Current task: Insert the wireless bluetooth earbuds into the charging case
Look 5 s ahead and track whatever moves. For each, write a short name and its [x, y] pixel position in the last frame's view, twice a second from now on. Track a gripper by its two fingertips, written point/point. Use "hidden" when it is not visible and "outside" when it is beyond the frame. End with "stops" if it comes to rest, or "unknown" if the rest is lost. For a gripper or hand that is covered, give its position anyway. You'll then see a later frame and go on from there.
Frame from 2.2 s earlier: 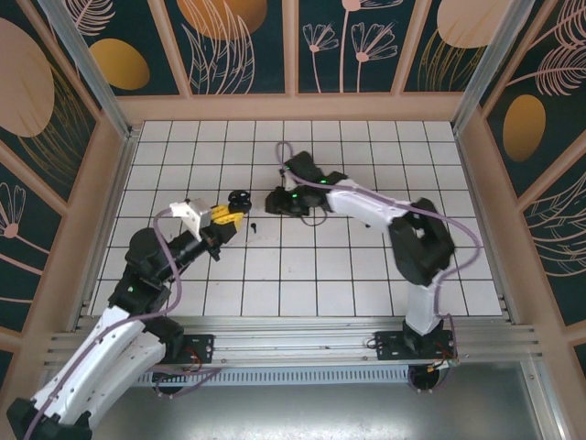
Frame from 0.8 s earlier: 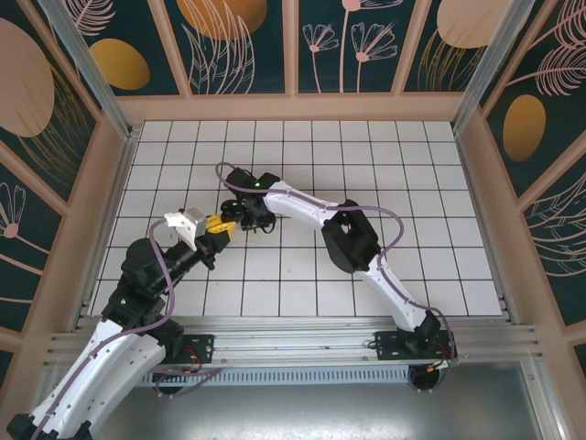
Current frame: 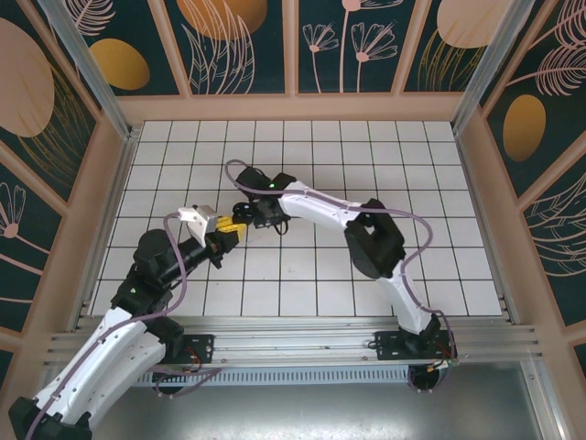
black round charging case: [243, 214] [256, 206] [283, 205] stops
black earbud: [255, 227] hidden hidden hidden hidden hidden hidden hidden [282, 195] stops
robot's left gripper: [238, 221]/[241, 224] [252, 214]/[255, 216] [278, 212]/[280, 215] [287, 208]/[289, 211] [284, 206]/[286, 209] [283, 205]/[285, 208] [282, 206]/[284, 209] [282, 206]/[284, 209] [281, 205]/[283, 208] [281, 205]/[283, 208] [280, 210]/[282, 213]
robot's right gripper: [266, 219]/[270, 219] [295, 190]/[300, 189] [314, 178]/[318, 177] [297, 186]/[300, 184] [286, 194]/[289, 192] [281, 193]/[284, 191] [281, 195]/[284, 192] [279, 202]/[287, 195] [291, 180]/[306, 174] [309, 178]/[319, 178] [368, 198]/[378, 203]

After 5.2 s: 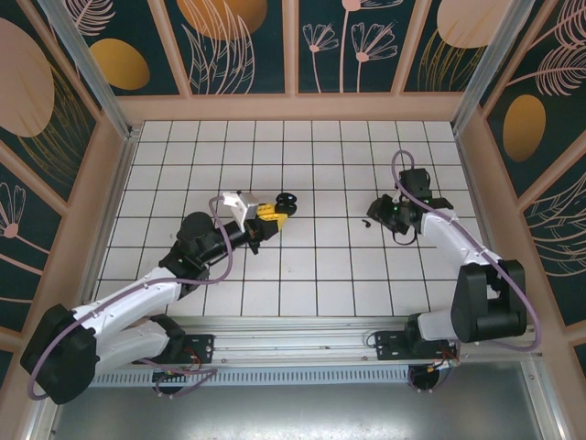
robot's right gripper: [371, 213]/[380, 219] [372, 213]/[372, 213] [362, 210]/[363, 210] [361, 225]/[361, 225] [357, 218]/[358, 218] [372, 231]/[377, 234] [369, 230]/[374, 233] [369, 231]/[375, 235] [367, 229]/[374, 233] [366, 227]/[372, 230] [363, 225]/[370, 228]

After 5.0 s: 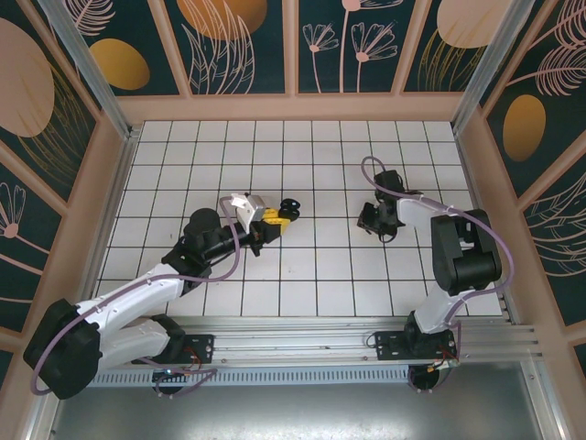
black round charging case: [289, 210] [288, 210] [288, 210] [289, 209] [290, 208] [298, 212] [320, 223] [313, 216] [307, 211] [303, 208] [301, 206]
black earbud: [286, 206] [285, 206] [284, 206] [285, 205] [286, 205] [294, 208] [317, 218] [309, 211] [304, 207] [300, 204] [297, 202]
robot's left gripper: [284, 216]/[286, 219] [283, 216]/[285, 219] [283, 217]/[285, 220] [284, 218]/[286, 221] [284, 217]/[286, 220] [293, 219]/[295, 222] [316, 228]/[318, 231] [309, 221]/[310, 224] [304, 219]/[306, 222] [299, 214]/[301, 217] [299, 213]/[301, 216]
robot's right gripper: [363, 225]/[370, 228] [361, 220]/[370, 222] [362, 226]/[371, 226] [366, 226]/[369, 226] [369, 218]/[370, 218] [368, 181]/[369, 181] [331, 185]/[332, 185] [313, 192]/[314, 192] [314, 196]/[315, 196] stops

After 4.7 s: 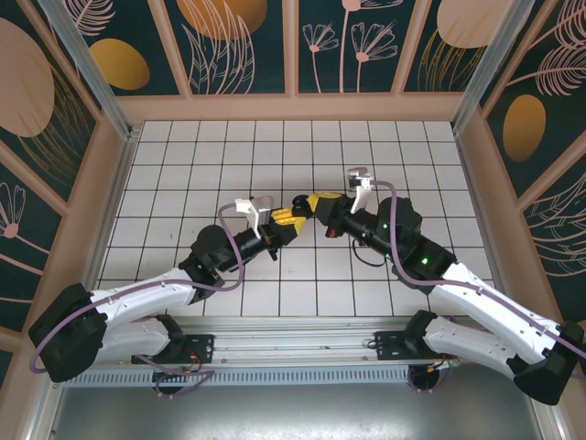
robot's left gripper: [299, 214]/[301, 217] [299, 213]/[301, 216] [298, 212]/[300, 215] [295, 211]/[298, 214] [295, 214]/[297, 216] [292, 212]/[295, 215] [289, 210]/[292, 213] [299, 217]/[300, 220] [302, 217]/[304, 220] [300, 212]/[301, 215] [289, 202]/[291, 204]
robot's right gripper: [313, 197]/[313, 197] [309, 197]/[310, 197] [307, 197]/[308, 197] [307, 199]/[307, 199] [305, 203]/[308, 203] [306, 201]/[315, 200] [326, 181]/[338, 181] [307, 191]/[315, 192] [298, 199]/[303, 200] [306, 204]/[310, 202] [308, 214]/[312, 212]

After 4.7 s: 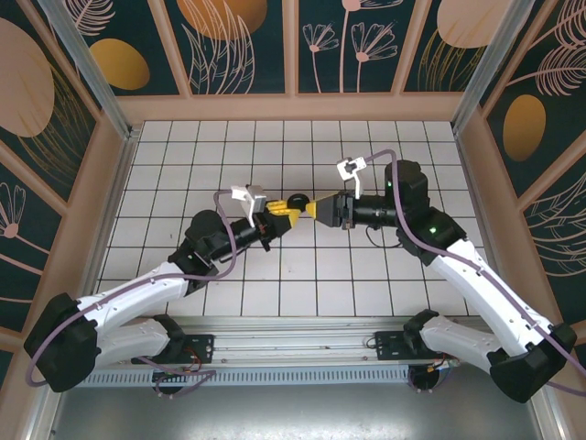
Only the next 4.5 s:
black round charging case: [299, 203] [290, 197] [288, 205] [284, 246] [300, 279] [294, 287] stops
robot's left gripper: [294, 207]/[296, 210] [286, 202]/[289, 204] [283, 212]/[286, 213] [280, 251]/[282, 251] [295, 284]/[298, 284] [287, 292]/[295, 292] [281, 265]/[299, 270] [229, 177]/[263, 182] [162, 195]/[196, 191] [153, 207]/[187, 201]
robot's right gripper: [307, 208]/[312, 205] [313, 212]/[318, 210] [339, 209]/[348, 210] [339, 218]/[350, 221] [339, 217]/[350, 220] [340, 216]/[353, 219] [352, 197]/[372, 201] [397, 192]/[430, 202] [415, 201]/[445, 213] [404, 201]/[434, 209]

